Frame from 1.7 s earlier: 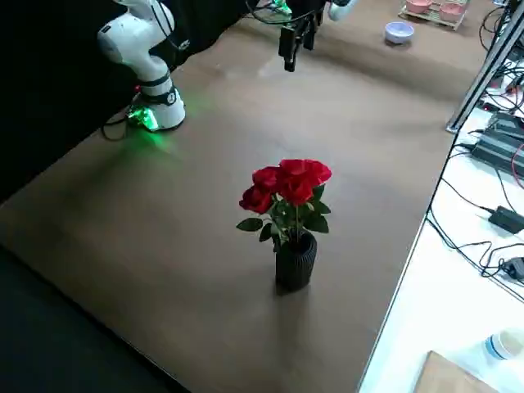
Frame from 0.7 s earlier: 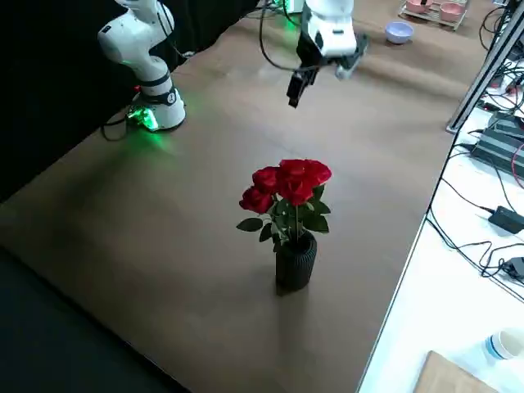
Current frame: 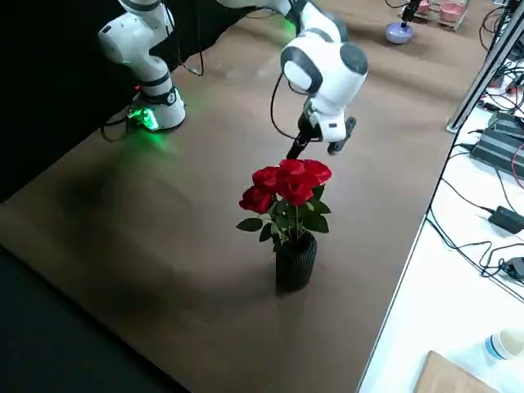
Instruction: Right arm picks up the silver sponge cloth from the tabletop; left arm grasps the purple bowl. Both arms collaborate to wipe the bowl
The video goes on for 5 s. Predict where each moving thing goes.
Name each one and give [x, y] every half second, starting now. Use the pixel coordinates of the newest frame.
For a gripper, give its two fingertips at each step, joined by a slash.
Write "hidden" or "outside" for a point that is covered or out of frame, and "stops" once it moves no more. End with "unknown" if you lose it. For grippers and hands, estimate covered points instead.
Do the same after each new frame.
purple bowl: [399, 32] [399, 33] [400, 33] [384, 43] [365, 54] [348, 66] [341, 79] [335, 91] stops
silver sponge cloth: hidden hidden hidden hidden hidden hidden hidden [318, 120] [325, 109] [332, 98] [336, 91]
robot's left gripper: [404, 25]/[409, 19] [402, 27]/[405, 24] [405, 26]/[405, 25] [408, 25]/[409, 25] [392, 29]/[393, 29] [352, 62]/[352, 62] [341, 80]/[341, 79] stops
robot's right gripper: [290, 159]/[303, 140] [283, 170]/[291, 157] [284, 178]/[291, 168] [281, 180]/[288, 170] [282, 180]/[287, 172] [284, 176]/[285, 176] [298, 163]/[298, 163] [317, 120]/[317, 120] [334, 88]/[334, 88] [340, 90]/[340, 90] [335, 89]/[335, 89]

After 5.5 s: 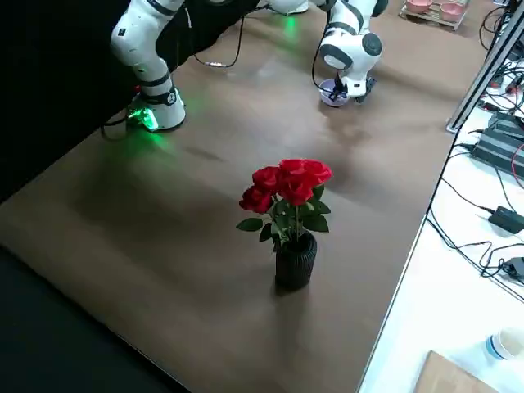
purple bowl: [334, 93] [334, 93] [334, 93] [334, 93] [334, 93] hidden hidden [392, 50] [400, 42] [409, 34] [412, 31]
silver sponge cloth: [336, 96] [335, 95] [334, 93] [334, 93] [334, 94] [335, 95] [337, 97] [317, 133] hidden hidden hidden
robot's left gripper: [341, 83]/[341, 82] [341, 83]/[341, 82] [341, 83]/[341, 82] [341, 83]/[341, 82] [341, 83]/[341, 82] [342, 83]/[342, 82] [362, 75]/[362, 74] [394, 40]/[395, 39] [418, 15]/[419, 15] [419, 22]/[420, 21] [417, 21]/[417, 21]
robot's right gripper: [332, 98]/[333, 97] [332, 96]/[332, 96] [332, 94]/[333, 94] [333, 94]/[333, 94] [329, 91]/[330, 91] [334, 81]/[334, 81] [336, 96]/[336, 96] [315, 135]/[315, 135] [299, 152]/[299, 151] [292, 179]/[292, 179] [294, 183]/[294, 182]

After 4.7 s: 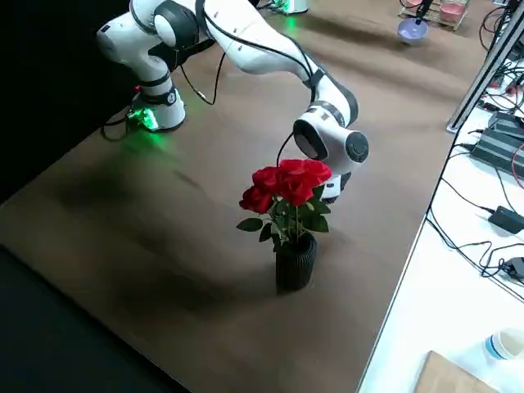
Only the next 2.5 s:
robot's left gripper: [418, 21]/[419, 21] [414, 22]/[416, 21] [411, 26]/[415, 22] [427, 9]/[435, 0] outside outside
robot's right gripper: [293, 181]/[293, 181] [292, 186]/[296, 180] [292, 179]/[305, 159] [310, 151]/[323, 127] [305, 84]/[321, 62] [302, 83]/[317, 62]

